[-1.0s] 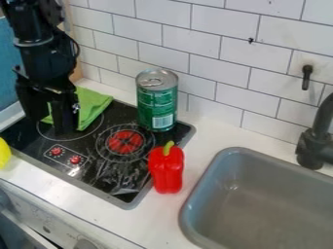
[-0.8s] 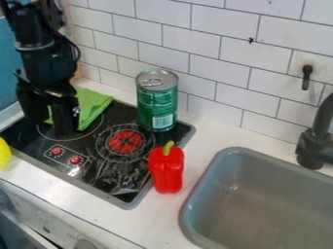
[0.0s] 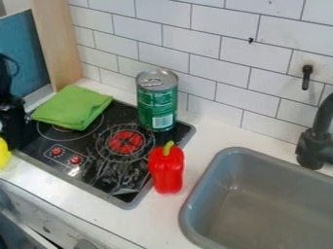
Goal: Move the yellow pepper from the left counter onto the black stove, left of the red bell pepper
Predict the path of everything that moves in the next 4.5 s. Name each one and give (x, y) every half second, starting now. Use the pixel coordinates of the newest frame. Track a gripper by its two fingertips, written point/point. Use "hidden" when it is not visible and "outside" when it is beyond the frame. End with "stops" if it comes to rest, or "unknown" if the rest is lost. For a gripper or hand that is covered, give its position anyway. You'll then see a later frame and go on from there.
yellow pepper: (1, 153) (1, 153) (1, 153) (1, 152) (0, 151) (20, 147) (54, 140) (84, 138) (100, 155) (101, 159)
black robot gripper: (0, 138)/(15, 150) (0, 134)/(2, 144) (0, 138)/(0, 149) (0, 144)/(4, 154) (0, 150)/(8, 160) (17, 149)/(32, 158) (45, 144)/(69, 151) (71, 144)/(102, 149) (86, 162)/(118, 166) (87, 165)/(118, 171)

